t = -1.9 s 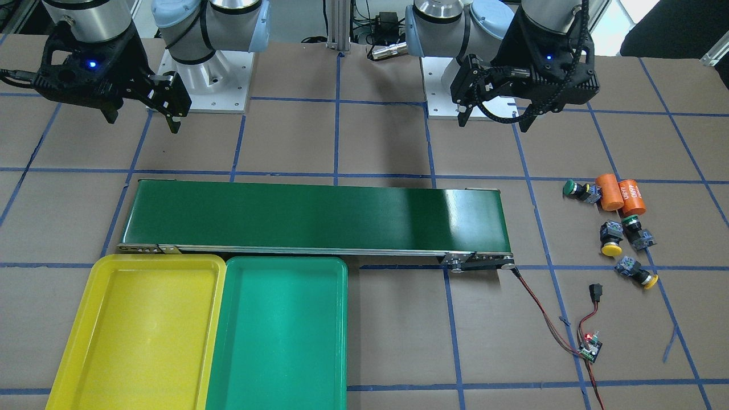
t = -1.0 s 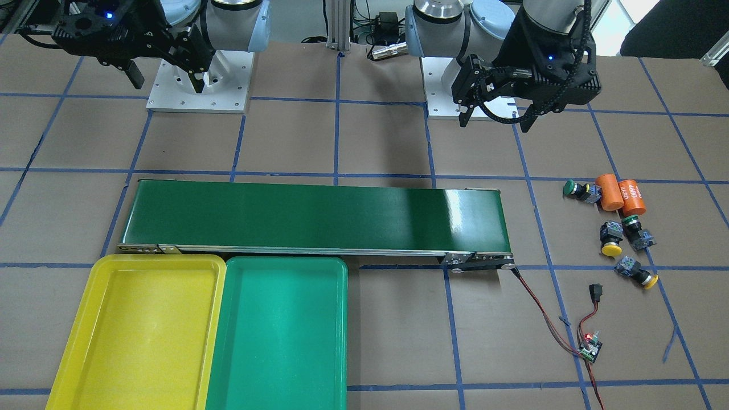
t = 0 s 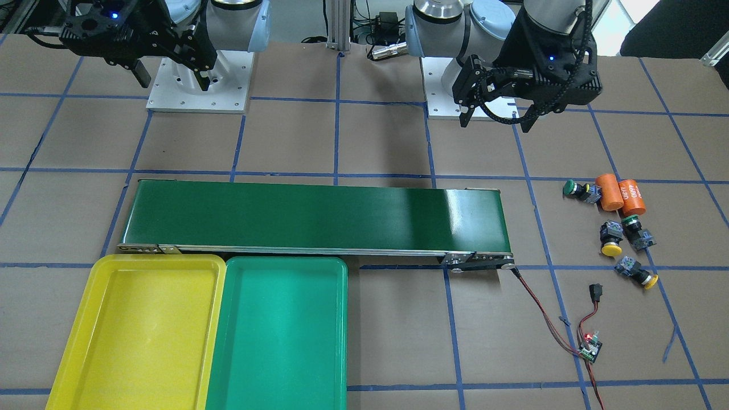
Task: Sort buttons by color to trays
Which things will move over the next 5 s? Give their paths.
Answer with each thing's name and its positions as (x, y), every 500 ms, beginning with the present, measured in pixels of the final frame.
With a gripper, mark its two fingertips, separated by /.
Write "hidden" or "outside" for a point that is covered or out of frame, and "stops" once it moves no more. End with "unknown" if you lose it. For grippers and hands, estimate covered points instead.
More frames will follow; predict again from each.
robot's left gripper: (520, 128)/(465, 123) (520, 128)/(465, 123) (520, 129)/(464, 123) (547, 143)/(493, 139) (605, 186)/(557, 181) (629, 207)/(589, 201) (615, 210)/(579, 196) (611, 208)/(577, 190) (613, 214)/(577, 198) (651, 206)/(613, 198) (666, 198)/(630, 193)

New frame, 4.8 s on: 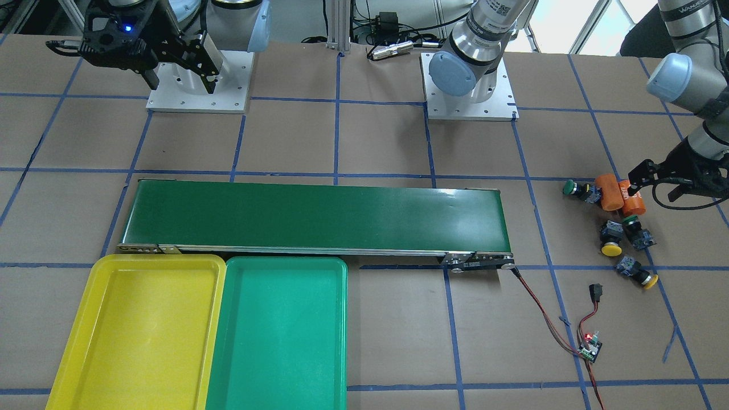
orange cylinder with white lettering: (632, 197) (633, 199) (634, 201) (636, 203) (643, 203) (651, 203) (659, 204) (609, 208) (534, 213) (468, 212) (442, 205)
robot's left gripper: (666, 200)/(629, 195) (660, 199)/(626, 195) (653, 203)/(620, 199) (649, 206)/(617, 202) (644, 207)/(618, 203) (649, 205)/(631, 202) (658, 210)/(638, 201) (611, 227)/(592, 212) (544, 236)/(529, 216) (471, 224)/(463, 203) (435, 207)/(430, 187)

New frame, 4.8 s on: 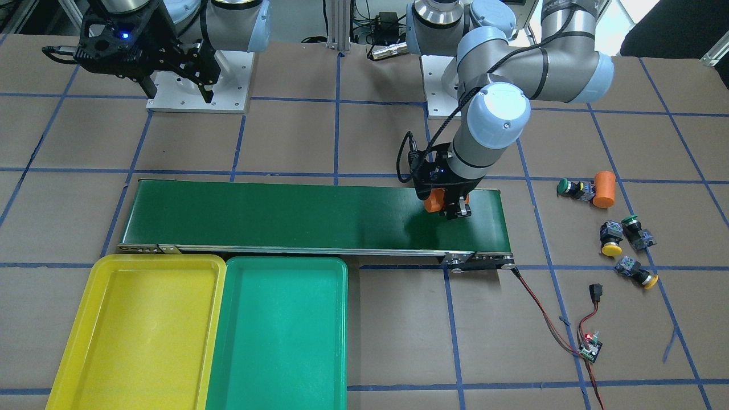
orange cylinder with white lettering: (444, 202) (440, 210) (435, 219) (430, 223) (421, 218) (411, 210) (405, 211) (399, 215) (391, 215) (383, 214) (376, 213)
plain orange cylinder: (604, 189) (604, 189) (604, 189) (604, 189) (604, 190) (605, 191) (607, 192) (609, 192) (610, 195) (597, 199) (540, 207)
robot's left gripper: (443, 212)/(437, 192) (433, 205)/(427, 186) (447, 210)/(435, 175) (526, 207)/(498, 176) (591, 202)/(555, 179) (622, 197)/(586, 182) (623, 204)/(591, 188) (615, 203)/(591, 190) (611, 200)/(594, 190) (610, 210)/(592, 197) (565, 221)/(550, 201)

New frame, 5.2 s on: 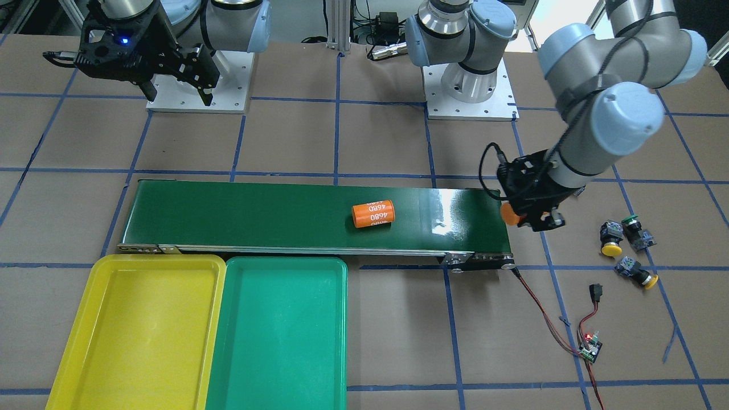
orange cylinder with white lettering: (372, 213) (366, 213) (358, 212) (349, 211) (341, 210) (333, 210) (326, 211) (317, 211) (307, 210) (300, 210) (294, 210)
plain orange cylinder: (517, 211) (467, 205) (433, 205) (426, 214) (419, 220) (410, 213) (401, 206) (393, 212) (385, 212) (378, 211) (371, 212)
robot's left gripper: (525, 222)/(514, 201) (443, 214)/(437, 192) (426, 213)/(420, 192) (437, 216)/(423, 181) (524, 214)/(496, 182) (577, 202)/(549, 174) (588, 198)/(558, 173) (606, 187)/(578, 162) (588, 190)/(580, 157) (568, 192)/(571, 161) (564, 195)/(568, 164)

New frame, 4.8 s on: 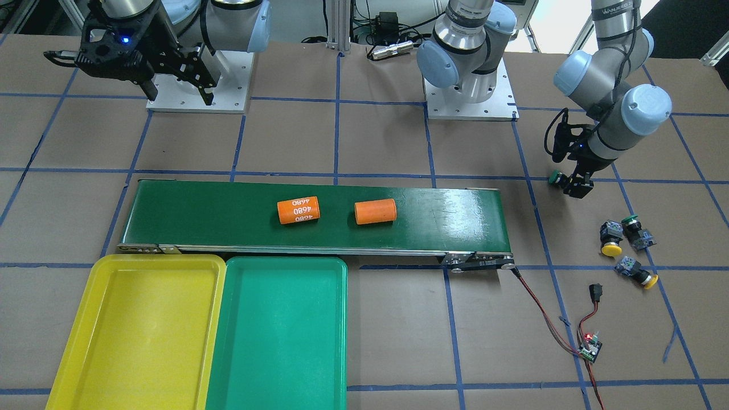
orange cylinder with white lettering: (297, 210) (288, 210) (280, 210) (272, 209) (264, 209) (254, 208) (246, 208) (239, 208) (232, 207) (223, 207) (214, 207)
plain orange cylinder: (375, 212) (366, 211) (357, 211) (349, 211) (341, 211) (333, 211) (324, 210) (317, 210) (309, 210) (301, 210) (293, 209)
green push button: (567, 182) (570, 183) (572, 184) (538, 189) (495, 195) (442, 203) (410, 208) (402, 208) (395, 207) (386, 207) (378, 206)
robot's left gripper: (565, 193)/(569, 162) (568, 192)/(569, 165) (573, 191)/(572, 180) (572, 206)/(570, 193) (500, 202)/(496, 188) (426, 207)/(421, 194) (434, 217)/(422, 187) (533, 224)/(504, 190) (618, 218)/(581, 192) (636, 226)/(599, 204) (636, 236)/(601, 216)
robot's right gripper: (208, 102)/(156, 98) (208, 102)/(156, 98) (208, 102)/(156, 98) (208, 102)/(156, 98) (207, 102)/(156, 98) (207, 103)/(155, 99) (206, 109)/(154, 105) (204, 115)/(154, 107) (198, 127)/(155, 109) (195, 139)/(160, 114) (196, 146)/(167, 118)

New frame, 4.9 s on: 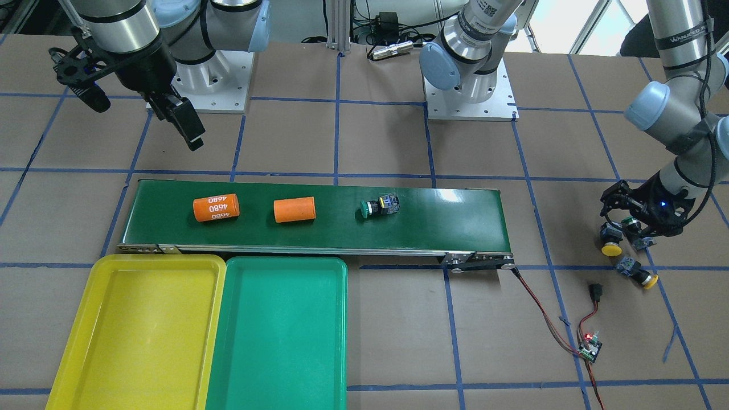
orange cylinder with white lettering: (215, 207) (208, 207) (200, 206) (193, 206) (185, 206) (177, 206) (169, 205) (160, 205) (152, 205) (144, 205) (135, 204)
plain orange cylinder: (294, 210) (286, 209) (279, 209) (272, 208) (264, 208) (256, 208) (248, 207) (240, 207) (232, 207) (224, 207) (215, 206)
green push button: (379, 206) (372, 206) (365, 206) (357, 206) (350, 206) (343, 206) (335, 205) (327, 205) (319, 205) (311, 205) (303, 204)
yellow push button: (612, 238) (608, 240) (604, 242) (561, 232) (484, 212) (444, 210) (408, 211) (392, 211) (384, 211) (377, 211) (369, 211)
robot's left gripper: (638, 235)/(602, 215) (625, 239)/(595, 222) (613, 240)/(598, 231) (591, 243)/(576, 230) (497, 220)/(490, 203) (419, 197)/(420, 180) (454, 212)/(447, 178) (576, 225)/(548, 191) (637, 238)/(598, 215) (660, 234)/(622, 225) (663, 238)/(629, 231)
robot's right gripper: (196, 146)/(166, 118) (202, 148)/(178, 117) (221, 156)/(203, 123) (236, 168)/(222, 133) (237, 173)/(223, 138) (237, 175)/(225, 140) (258, 187)/(245, 151) (274, 194)/(262, 159) (279, 202)/(267, 166) (289, 212)/(277, 176) (301, 216)/(288, 181)

